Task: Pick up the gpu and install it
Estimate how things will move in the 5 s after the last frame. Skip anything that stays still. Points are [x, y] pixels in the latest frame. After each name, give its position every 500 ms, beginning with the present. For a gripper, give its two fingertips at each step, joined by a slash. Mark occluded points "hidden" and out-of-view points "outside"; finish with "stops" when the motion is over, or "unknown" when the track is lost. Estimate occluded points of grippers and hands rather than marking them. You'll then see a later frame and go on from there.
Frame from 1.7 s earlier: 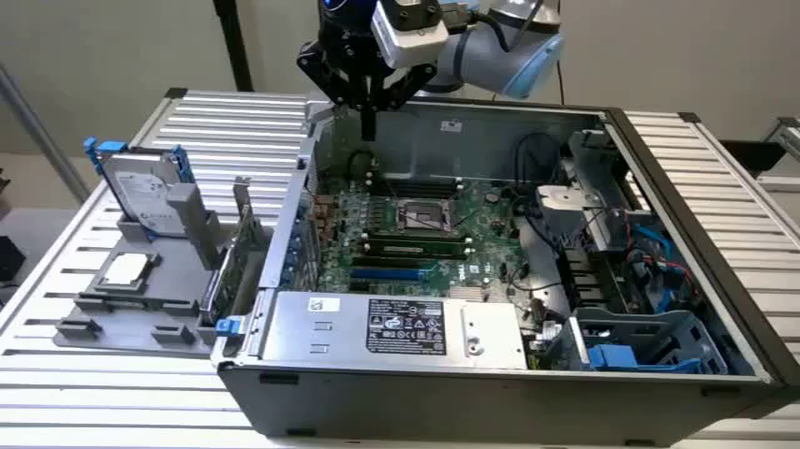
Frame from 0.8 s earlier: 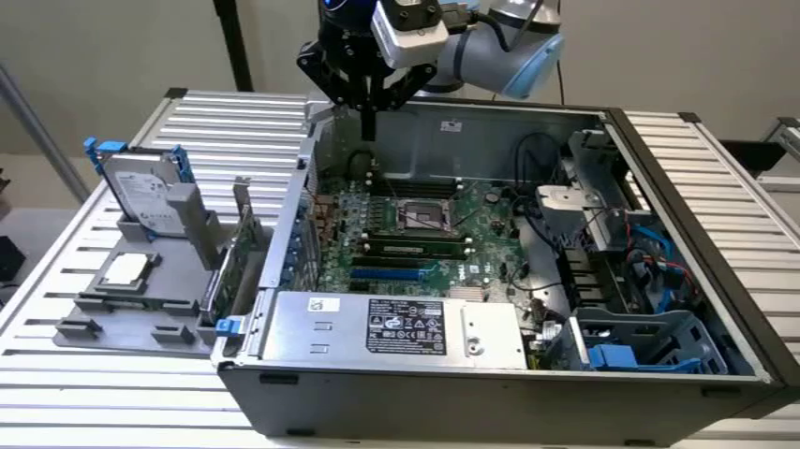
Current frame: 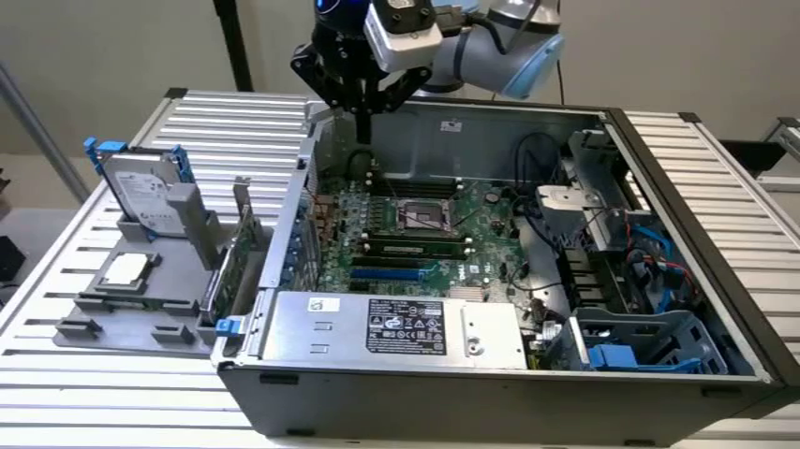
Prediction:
gripper: [365, 139]/[365, 139] [349, 146]/[349, 146] [330, 152]/[330, 152] [308, 157]/[308, 157] [283, 162]/[283, 162] [259, 164]/[259, 164] [235, 166]/[235, 166] [213, 171]/[213, 171] [196, 174]/[196, 174] stops

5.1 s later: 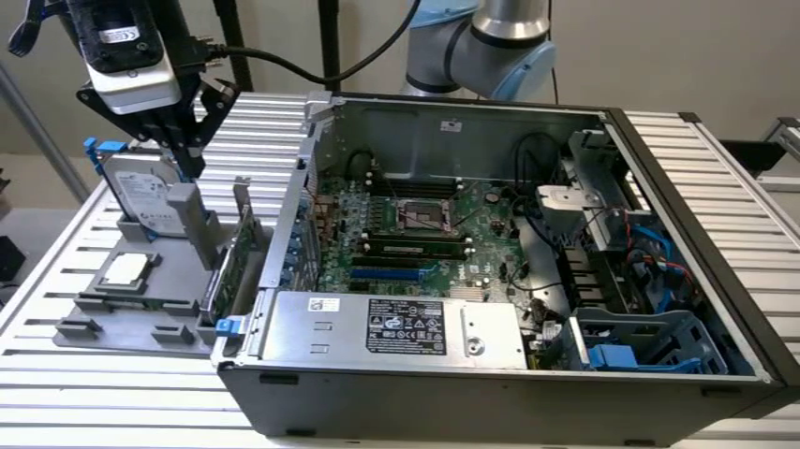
gripper: [196, 174]/[196, 174] [205, 173]/[186, 172] [236, 166]/[147, 162] [236, 166]/[147, 162] [237, 172]/[150, 169] [239, 180]/[154, 176] [242, 187]/[157, 183] [243, 194]/[160, 191] [245, 201]/[163, 198] [247, 208]/[166, 204] [249, 214]/[169, 211]

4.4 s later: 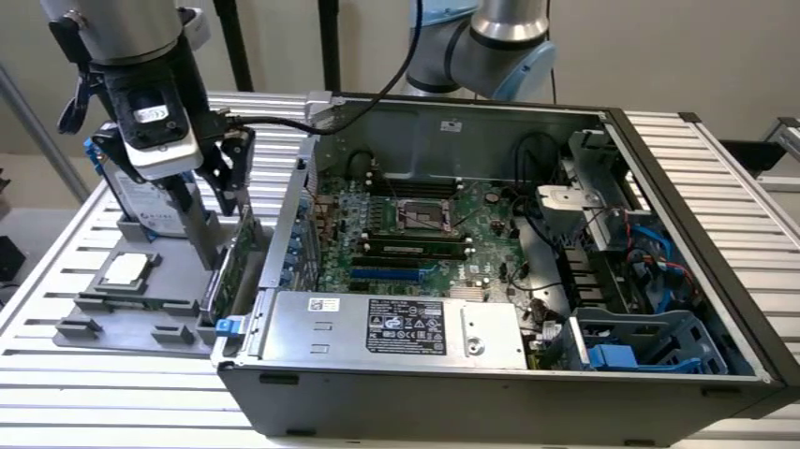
gripper: [247, 207]/[166, 203] [249, 213]/[169, 209] [250, 219]/[172, 216] [252, 225]/[175, 222] [254, 231]/[177, 228] [256, 237]/[180, 233] [256, 242]/[182, 238] [256, 247]/[182, 244] [256, 253]/[184, 249] [257, 258]/[186, 253] [259, 262]/[189, 258]

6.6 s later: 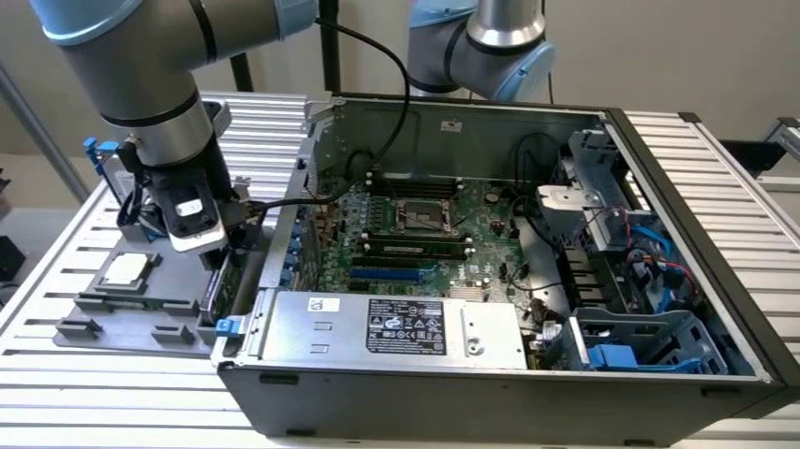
green and black graphics card: [232, 263] [231, 264] [230, 264] [229, 264] [228, 265] [226, 266] [226, 266] [224, 262] [221, 256] [216, 244] [212, 232]
gripper: [261, 260]/[192, 256] [230, 264]/[230, 264] [230, 264]/[230, 264] [229, 264]/[229, 264] [226, 264]/[226, 264] [224, 264]/[224, 264] [224, 264]/[224, 264] [223, 263]/[223, 263] [218, 251]/[218, 251] [213, 238]/[213, 238] [208, 224]/[208, 224]

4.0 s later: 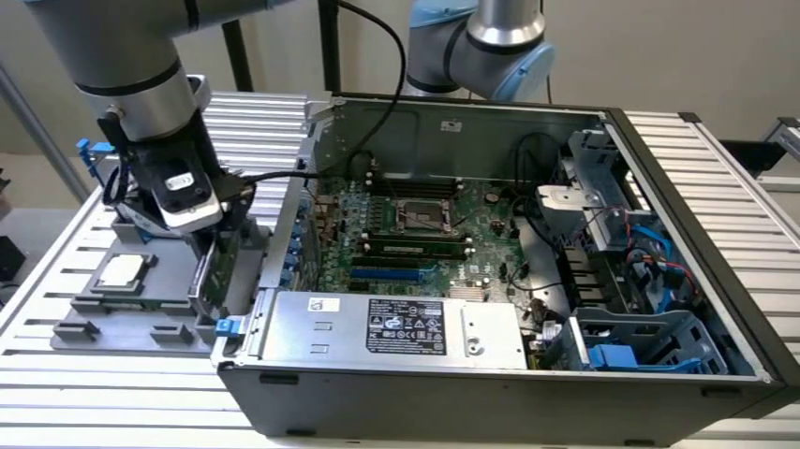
green and black graphics card: [221, 256] [216, 244] [212, 232] [207, 220] [212, 208] [224, 194] [236, 180] [249, 165] [269, 151] [291, 143] [315, 145]
gripper: [218, 251]/[218, 251] [213, 238]/[213, 238] [208, 224]/[208, 224] [204, 210]/[204, 210] [204, 194]/[204, 194] [213, 178]/[213, 178] [230, 161]/[230, 161] [248, 142]/[248, 142] [268, 122]/[268, 122] [294, 118]/[294, 118] [320, 119]/[320, 119]

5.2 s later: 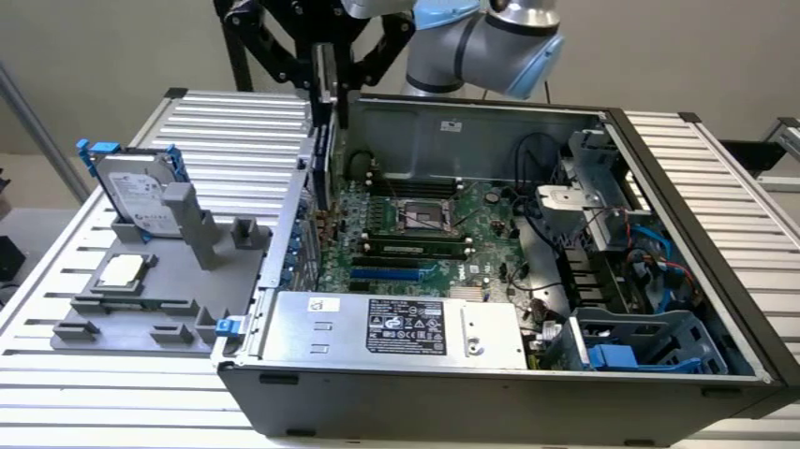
green and black graphics card: [325, 146] [352, 151] [379, 157] [406, 163] [428, 168] [439, 174] stops
gripper: [331, 122]/[331, 122] [357, 130]/[357, 130] [382, 138]/[382, 138] [406, 142]/[406, 142] [429, 147]/[429, 147] [437, 153]/[437, 153] stops

